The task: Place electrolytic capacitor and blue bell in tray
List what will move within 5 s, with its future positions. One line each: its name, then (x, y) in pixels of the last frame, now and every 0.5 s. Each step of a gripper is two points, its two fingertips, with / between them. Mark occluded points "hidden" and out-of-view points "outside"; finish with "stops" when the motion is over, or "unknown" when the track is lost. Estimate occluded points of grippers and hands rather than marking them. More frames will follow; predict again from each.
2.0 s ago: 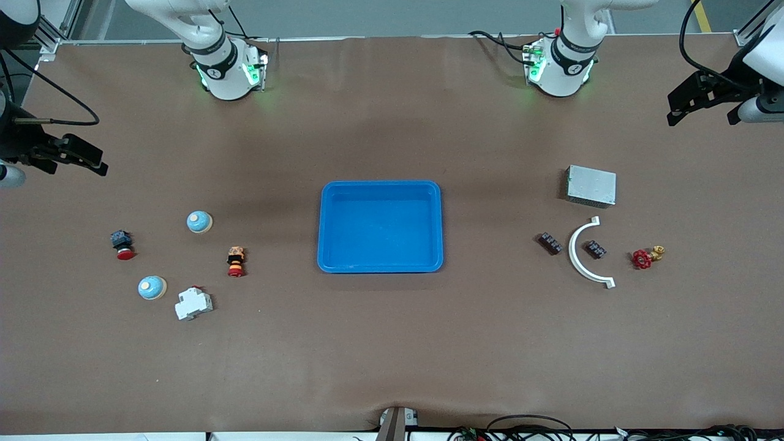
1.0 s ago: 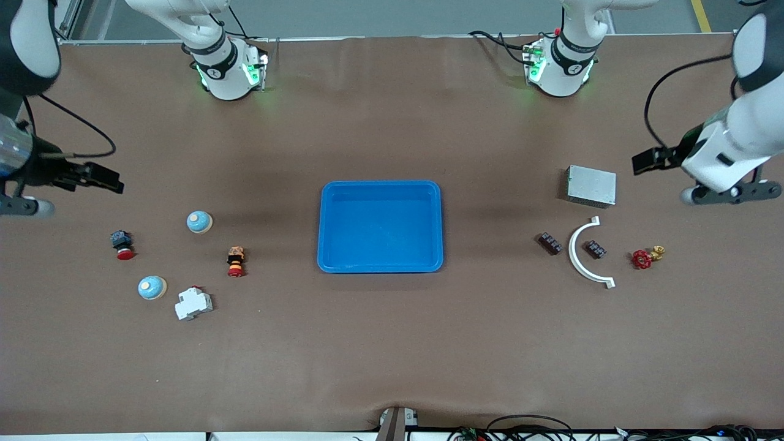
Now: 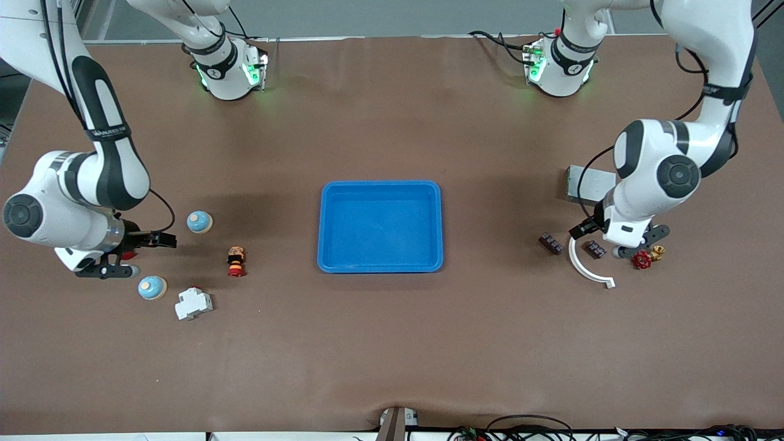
blue bell: (200, 222) (200, 222) (200, 222) (200, 222) (200, 222) (200, 222) (200, 222) (200, 222) (219, 214) (251, 200) (282, 188)
black electrolytic capacitor: (550, 244) (550, 244) (550, 244) (540, 244) (499, 239) (440, 227) (416, 218) stops
robot's left gripper: (575, 236)/(599, 222) (555, 247)/(573, 232) (543, 250)/(558, 236) (539, 250)/(545, 243) (495, 246)/(501, 239) (434, 235)/(439, 227) (410, 223)/(415, 215) (408, 223)/(419, 207) (453, 239)/(470, 211) (543, 257)/(562, 229) (588, 256)/(607, 232)
robot's right gripper: (141, 244)/(174, 244) (158, 235)/(190, 234) (166, 230)/(197, 229) (171, 226)/(202, 224) (175, 223)/(205, 222) (179, 223)/(208, 221) (180, 224)/(209, 222) (186, 224)/(206, 223) (185, 220)/(205, 219) (206, 203)/(228, 205) (275, 186)/(296, 192)

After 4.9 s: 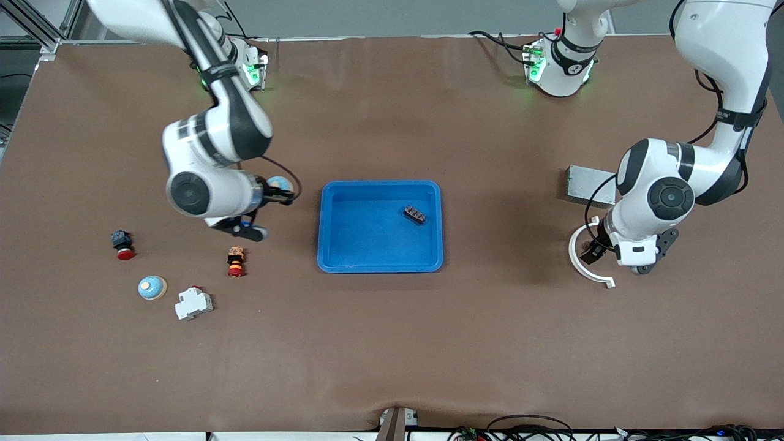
blue bell: (279, 187) (302, 192) (325, 197) (348, 202) stops
black electrolytic capacitor: (595, 249) (597, 251) (599, 253) (601, 255) (573, 253) (541, 252) (506, 256) (486, 256) (467, 255) stops
robot's left gripper: (587, 255)/(606, 230) (595, 263)/(613, 242) (589, 259)/(602, 244) (597, 258)/(605, 250) (580, 256)/(588, 247) (532, 254)/(539, 245) (501, 260)/(509, 251) (468, 259)/(475, 249) (460, 259)/(467, 250) stops
robot's right gripper: (266, 187)/(288, 193) (320, 184)/(340, 193) (332, 195)/(351, 203) (339, 197)/(357, 205) (338, 197)/(357, 206) (333, 195)/(361, 207) (282, 197)/(316, 201) (197, 224)/(233, 215) (133, 239)/(171, 221) (87, 255)/(122, 234) (123, 268)/(153, 247)

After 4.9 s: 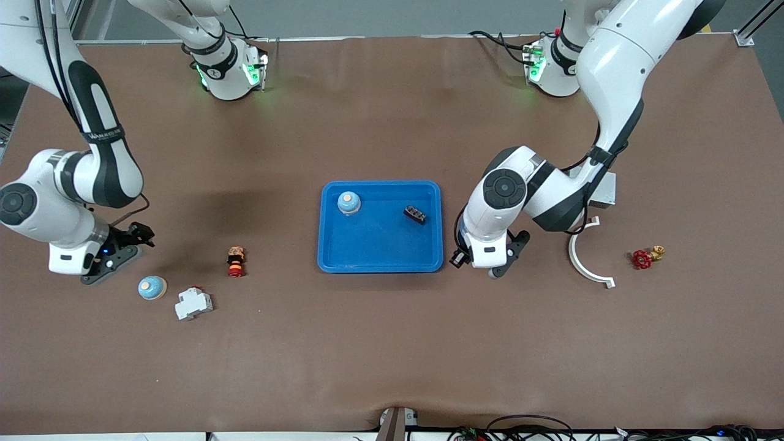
blue bell: (152, 288) (152, 288) (152, 288) (152, 288) (153, 286) (154, 284) (183, 275) (253, 261) (313, 253) (336, 248) (341, 245)
black electrolytic capacitor: (462, 257) (471, 255) (452, 246) (418, 234) stops
robot's left gripper: (460, 261)/(467, 251) (471, 257)/(478, 247) (451, 250)/(457, 240) (416, 236)/(422, 227) (407, 254)/(422, 229) (457, 273)/(483, 246) (543, 259)/(579, 235) (651, 230)/(697, 213) (689, 191)/(744, 178) (724, 166)/(783, 159) (714, 152)/(771, 147)
robot's right gripper: (120, 266)/(151, 245) (130, 280)/(159, 260) (130, 289)/(160, 268) (136, 293)/(165, 273) (140, 294)/(167, 274) (145, 293)/(164, 278) (155, 279)/(176, 265) (252, 250)/(277, 243) (303, 251)/(327, 249) (327, 240)/(350, 238) (331, 236)/(353, 234)

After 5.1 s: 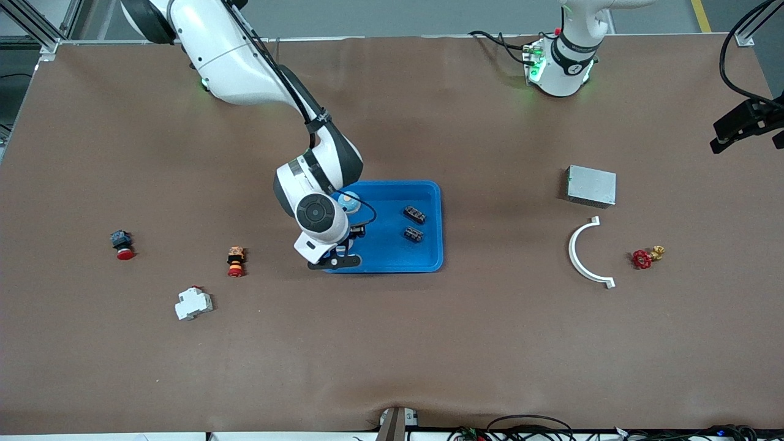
robot's left gripper: (715, 149)/(773, 144) (710, 146)/(768, 141) (717, 136)/(776, 131) (712, 138)/(769, 134) (693, 138)/(751, 135) (672, 145)/(729, 144) (673, 154)/(730, 152) (666, 153)/(722, 152) stops
robot's right gripper: (331, 236)/(353, 234) (332, 238)/(354, 236) (329, 238)/(358, 235) (320, 224)/(353, 220) (270, 184)/(310, 180) (180, 151)/(224, 147) (127, 157)/(169, 157) (58, 171)/(102, 176) (55, 165)/(101, 170) (52, 135)/(99, 138) (58, 130)/(105, 130)

